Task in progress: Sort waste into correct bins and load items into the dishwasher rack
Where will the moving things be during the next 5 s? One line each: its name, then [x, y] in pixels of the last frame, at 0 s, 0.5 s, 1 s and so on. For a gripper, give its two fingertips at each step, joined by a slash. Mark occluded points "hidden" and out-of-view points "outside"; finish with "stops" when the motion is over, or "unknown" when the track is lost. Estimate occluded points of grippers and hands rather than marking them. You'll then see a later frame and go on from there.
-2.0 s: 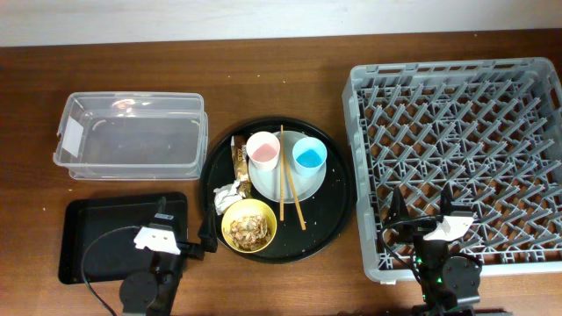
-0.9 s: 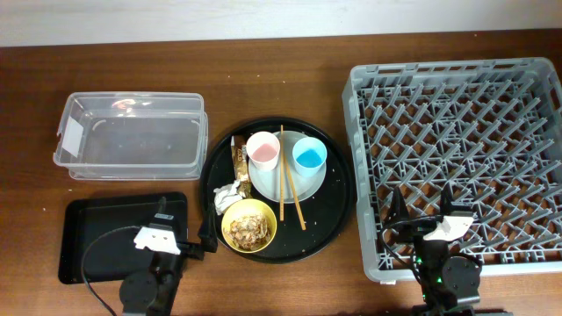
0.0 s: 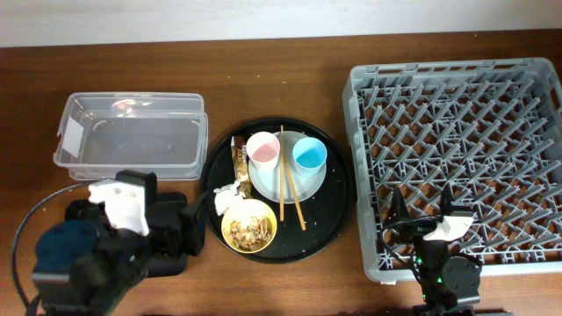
crumpled white napkin: [227, 197] [227, 197] hidden [227, 197] [225, 200] [224, 198] hidden hidden hidden [146, 156] [146, 156]
robot's left gripper: [152, 181]/[206, 192] [168, 207]/[196, 199] [206, 194]/[238, 190] [211, 196]/[241, 193] [225, 200]/[226, 199] [212, 173]/[213, 173] [141, 125]/[141, 125] [119, 133]/[158, 115] [177, 149]/[191, 145] [222, 163]/[231, 162] [229, 166]/[240, 164]

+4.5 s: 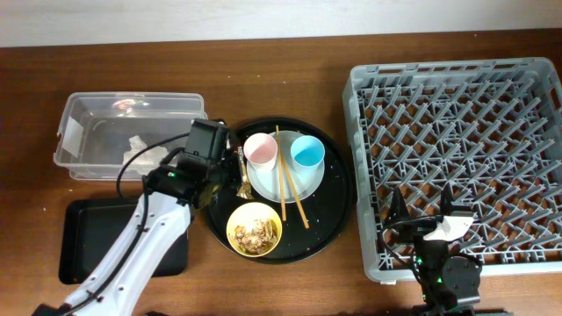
brown and gold wrapper: [239, 168] [239, 168] [239, 168] [237, 169] [226, 158] [172, 134] [169, 135] [174, 139] stops
yellow bowl: [254, 229] [254, 229] [254, 229] [254, 229] [254, 229] [254, 229] [254, 229] [254, 229] [254, 229] [250, 225] [242, 216]
robot's left gripper: [222, 163]/[231, 162] [229, 166]/[240, 164] [225, 159]/[241, 156] [228, 160]/[241, 158] [227, 144]/[231, 143] [149, 108]/[154, 105] [144, 125]/[162, 115] [207, 194]/[219, 192] [278, 238]/[287, 241] [278, 244]/[284, 246] [244, 238]/[247, 239]

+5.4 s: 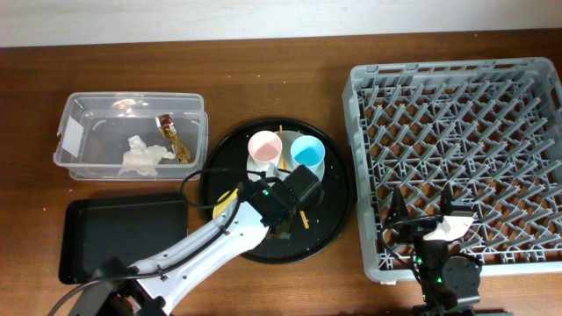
yellow bowl: [240, 213] [240, 213] [240, 213] [235, 209] [194, 206] [142, 202] [112, 195] [111, 200] [118, 206] [120, 201] [122, 201]
food scraps: hidden hidden hidden hidden [163, 210] [136, 206] [106, 198] [108, 218] [119, 243] stops
robot's left gripper: [259, 212]/[274, 215] [261, 210]/[275, 213] [261, 212]/[270, 213] [261, 218]/[261, 218] [214, 193]/[214, 193] [151, 185]/[151, 185] [106, 178]/[106, 178] [108, 187]/[108, 187] [113, 197]/[113, 197] stops

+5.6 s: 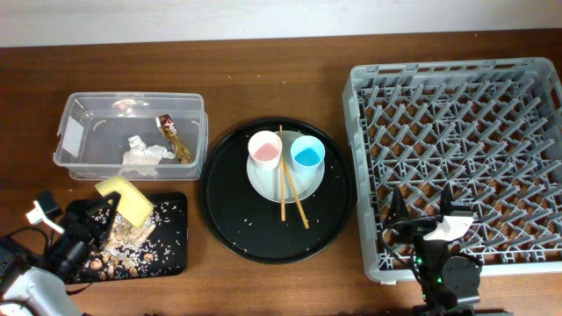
yellow bowl: [124, 201] [122, 198] [125, 197] [125, 197] [125, 201] [132, 209] [154, 248] [147, 234] stops
robot's left gripper: [115, 194]/[115, 194] [114, 193]/[114, 193] [114, 192]/[114, 192] [113, 191]/[113, 191] [115, 193]/[114, 192] [110, 191]/[110, 191] [145, 191]/[146, 190] [164, 192]/[165, 191] [153, 214]/[157, 211] [140, 217]/[145, 213] [147, 217]/[153, 212]

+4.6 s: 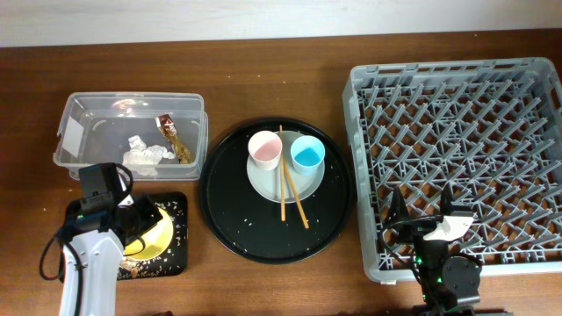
yellow bowl: [147, 234] [147, 234] [147, 234] [148, 232] [145, 232] [142, 231] [134, 226] [138, 211] [192, 201] [245, 205] [249, 211]
robot's left gripper: [141, 218]/[146, 214] [150, 214]/[157, 209] [158, 220]/[166, 215] [162, 222]/[166, 220] [158, 214]/[167, 207] [163, 211]/[163, 211] [147, 198]/[147, 198] [123, 194]/[123, 194] [229, 183]/[229, 183] [268, 202]/[268, 202] [261, 192]/[277, 194]

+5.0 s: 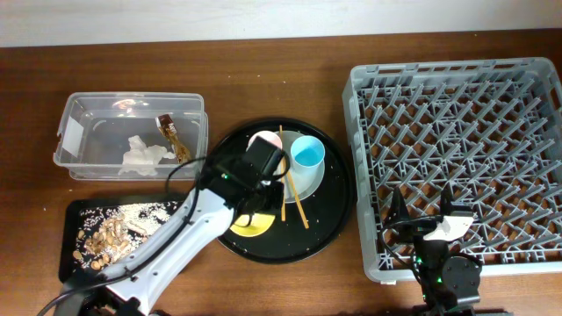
pink cup: [265, 150] [265, 150] [265, 150] [265, 150] [265, 150] [266, 151] [266, 151] [278, 148] [304, 137] [331, 127] [340, 127]
robot's left gripper: [261, 192]/[277, 194] [208, 128]/[235, 126] [192, 137]/[219, 135] [227, 133]/[252, 132] [253, 142]/[275, 142] [240, 141]/[257, 139] [251, 146]/[256, 145] [241, 126]/[241, 126] [284, 87]/[284, 87] [320, 113]/[320, 113] [323, 114]/[323, 114]
robot's right gripper: [398, 188]/[442, 190] [398, 188]/[442, 190] [398, 188]/[441, 190] [398, 188]/[442, 190] [398, 188]/[441, 190] [398, 188]/[442, 190] [398, 188]/[442, 190] [401, 185]/[447, 181] [348, 164]/[372, 119] [340, 167]/[342, 114] [343, 149]/[345, 118]

